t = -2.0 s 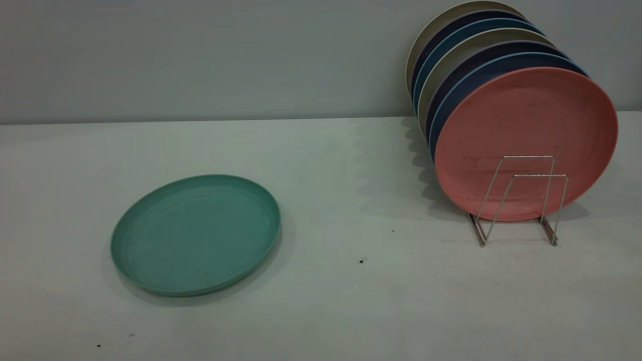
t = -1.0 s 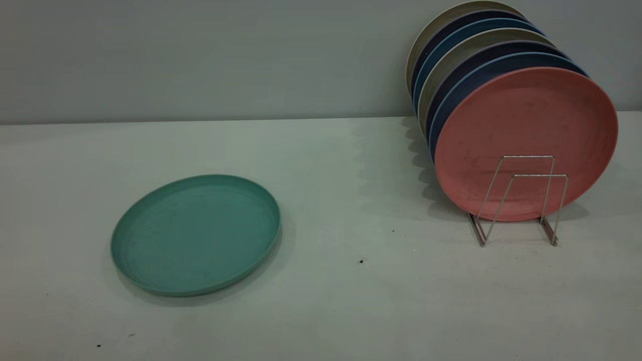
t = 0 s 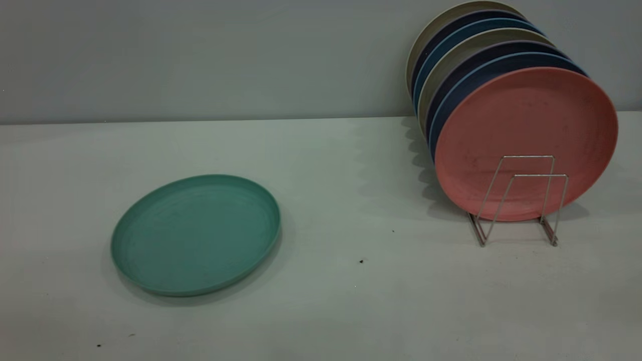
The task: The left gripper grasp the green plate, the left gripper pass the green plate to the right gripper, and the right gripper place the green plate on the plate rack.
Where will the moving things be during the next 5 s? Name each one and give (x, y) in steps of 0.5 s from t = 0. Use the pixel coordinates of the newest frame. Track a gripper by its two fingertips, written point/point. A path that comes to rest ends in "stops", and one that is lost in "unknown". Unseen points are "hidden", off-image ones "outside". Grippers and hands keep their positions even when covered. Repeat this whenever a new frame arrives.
green plate: (196, 235) (196, 235) (196, 235) (196, 235) (196, 235) (196, 235) (220, 244) (264, 167) (296, 170) (326, 170) (387, 139)
robot's left gripper: outside outside outside/(42, 111) (49, 208)/(92, 206) (97, 244)/(136, 236) (125, 252)/(146, 245) (147, 233)/(148, 233) (194, 168)/(194, 167) (243, 175)/(243, 175) (244, 181)/(262, 166) (233, 120)/(254, 95)
robot's right gripper: outside outside (449, 80)/(485, 81) (340, 146)/(377, 146) (338, 141)/(376, 144) (360, 126)/(398, 139) (402, 142)/(434, 161) (366, 138)/(392, 161) (365, 140)/(388, 161) (381, 154)/(385, 158) (436, 110)/(439, 110)

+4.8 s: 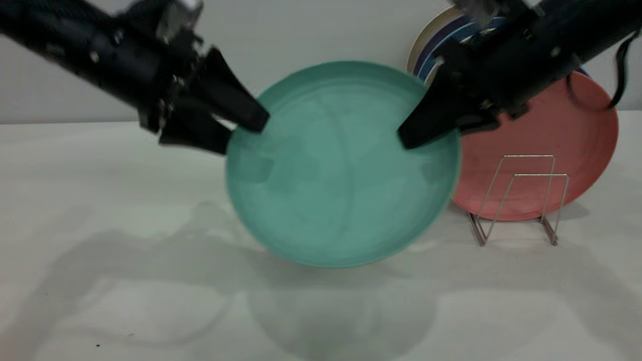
green plate: (343, 164) (475, 88) (506, 94) (537, 101) (531, 126) (536, 156) (539, 161) stops
robot's left gripper: (241, 149)/(263, 122) (219, 98)/(237, 78) (219, 98)/(237, 78) (219, 98)/(237, 78) (218, 97)/(237, 78) (214, 82)/(232, 60) outside outside outside outside outside
robot's right gripper: (408, 138)/(411, 140) (512, 19)/(513, 14) outside (568, 40)/(568, 34) (555, 53)/(555, 30) outside outside outside outside outside outside

